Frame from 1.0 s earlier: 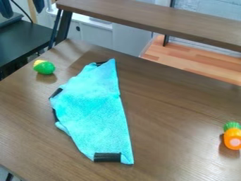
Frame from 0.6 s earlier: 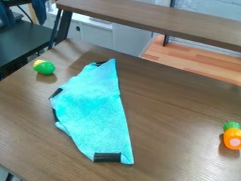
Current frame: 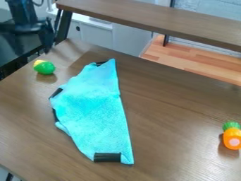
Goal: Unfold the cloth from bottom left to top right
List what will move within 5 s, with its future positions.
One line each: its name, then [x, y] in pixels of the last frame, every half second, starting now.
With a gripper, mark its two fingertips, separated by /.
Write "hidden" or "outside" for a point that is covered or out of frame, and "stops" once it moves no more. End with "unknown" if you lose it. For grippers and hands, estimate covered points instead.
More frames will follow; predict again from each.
turquoise cloth: [96, 113] [96, 113] [96, 113] [96, 113] [97, 113] [96, 113] [95, 111] [94, 111] [95, 111] [97, 109] [100, 106]
black robot gripper: [20, 55]/[47, 53] [29, 74]/[54, 75] [33, 81]/[57, 83] [38, 89]/[61, 91] [43, 95]/[60, 97] [50, 100]/[57, 100] [51, 92]/[56, 92] [64, 72]/[69, 72] [88, 62]/[92, 62] [110, 64]/[115, 64] [129, 65]/[134, 65]

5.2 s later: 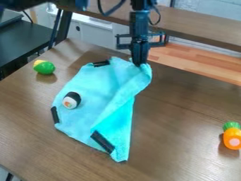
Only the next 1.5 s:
turquoise cloth: [101, 104] [105, 102] [111, 104] [116, 105]
black robot gripper: [137, 66]/[142, 66] [148, 70]/[152, 70] [156, 73]/[160, 72] [161, 75]/[166, 74]

